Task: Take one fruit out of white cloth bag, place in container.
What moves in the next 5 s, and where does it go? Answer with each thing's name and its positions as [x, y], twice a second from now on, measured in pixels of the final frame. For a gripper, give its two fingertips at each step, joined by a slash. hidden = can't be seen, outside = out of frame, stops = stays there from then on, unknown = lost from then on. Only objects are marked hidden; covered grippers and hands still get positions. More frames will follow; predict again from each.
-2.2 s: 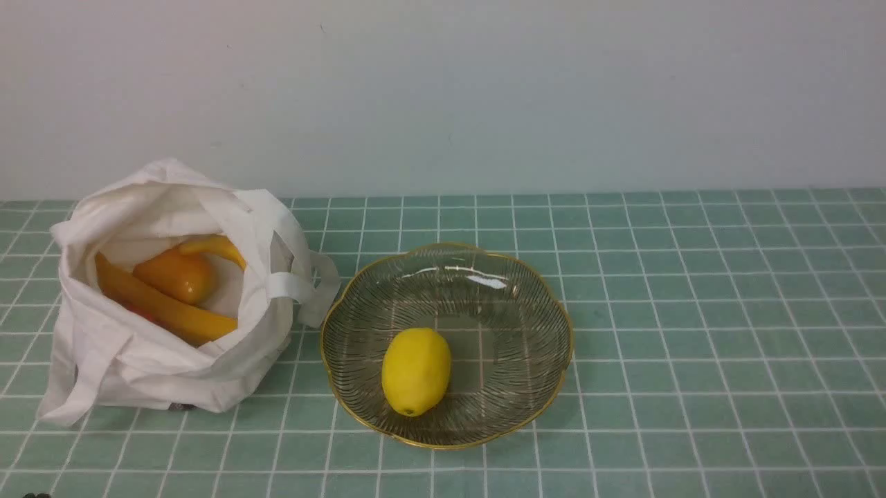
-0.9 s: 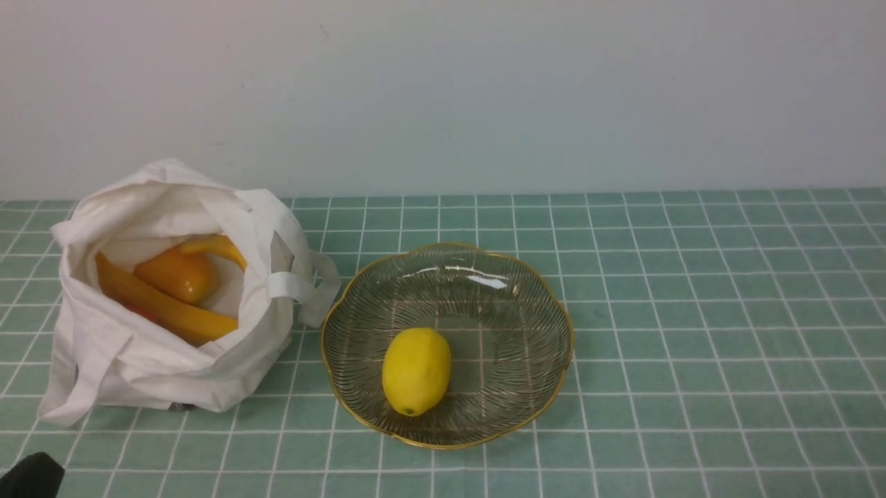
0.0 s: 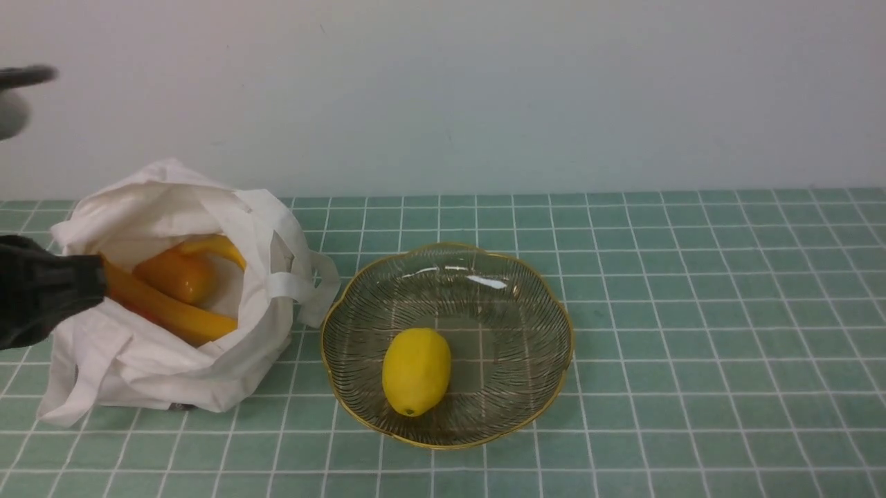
orange mango: [176, 277] [176, 277] [173, 277] [170, 277] [169, 278] [164, 285] [160, 286] [157, 288] [152, 292] [142, 294] [137, 266]
white cloth bag: [177, 292] [177, 292] [167, 296] [162, 296] [159, 293] [146, 300] [142, 304] [141, 305] [138, 304] [129, 306] [121, 290]
yellow banana: [163, 306] [163, 306] [153, 302] hidden hidden [123, 307] [123, 307] [124, 308] [125, 308] hidden [119, 284]
red fruit: [136, 322] [136, 322] hidden hidden hidden hidden hidden hidden hidden hidden [101, 314]
robot's left gripper: [92, 285]/[92, 285] [192, 272]/[192, 272] [167, 268]/[185, 268] [140, 274]/[197, 263] [155, 285]/[209, 271] [147, 292]/[184, 286] [119, 254]/[119, 254] [146, 273]/[150, 272] [140, 289]/[201, 279] [135, 301]/[187, 294] [119, 273]/[174, 264]

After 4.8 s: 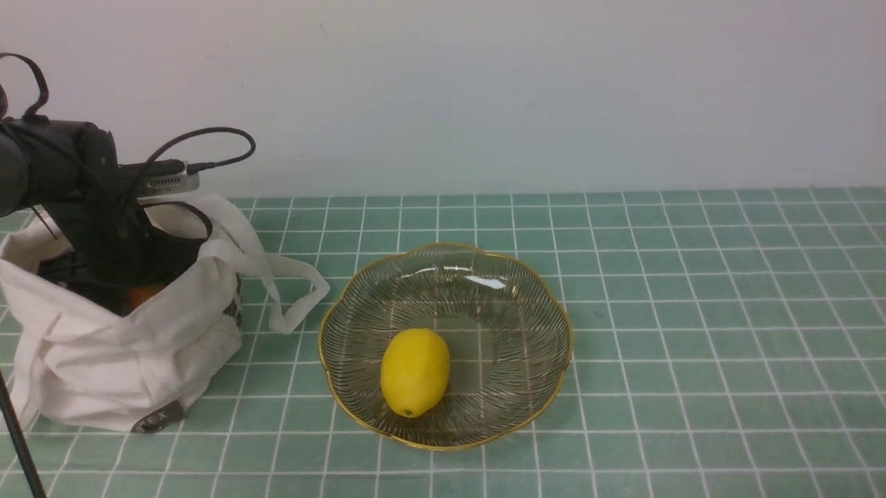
orange mango: [136, 292] [142, 269] [149, 296] [153, 305] [157, 296] [160, 295] [158, 279] [131, 265] [234, 224] [412, 254] [416, 277]
white cloth bag: [122, 310] [125, 297] [135, 322] [142, 326] [149, 319] [152, 317] [147, 315] [166, 303] [173, 299] stops
yellow banana: hidden [121, 300] [125, 324] [126, 326] [125, 317] [127, 315] [137, 311] [144, 294] [141, 286] stops
red fruit: hidden [105, 331] [112, 355] [115, 350] [118, 342] hidden [116, 339] [127, 318] [130, 310] stops
robot's left gripper: [126, 303]/[178, 296] [123, 277]/[180, 266] [135, 320]/[190, 309] [144, 322]/[198, 316] [146, 305]/[203, 298] [148, 302]/[204, 295] [144, 297]/[189, 292] [91, 271]/[146, 265] [215, 229]/[267, 230] [395, 274]/[438, 284] [386, 276]/[431, 293]

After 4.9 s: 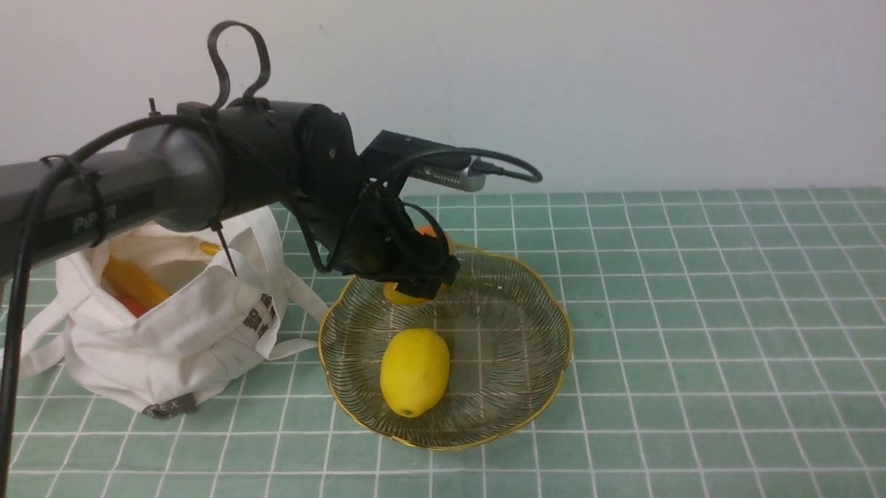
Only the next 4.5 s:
orange mango: [415, 267] [417, 318] stops
yellow lemon: [415, 371] [442, 396] stops
robot's left gripper: [393, 277]/[433, 291] [361, 248]/[412, 271] [152, 38]/[152, 38] outside outside [27, 459]/[27, 459] outside stops

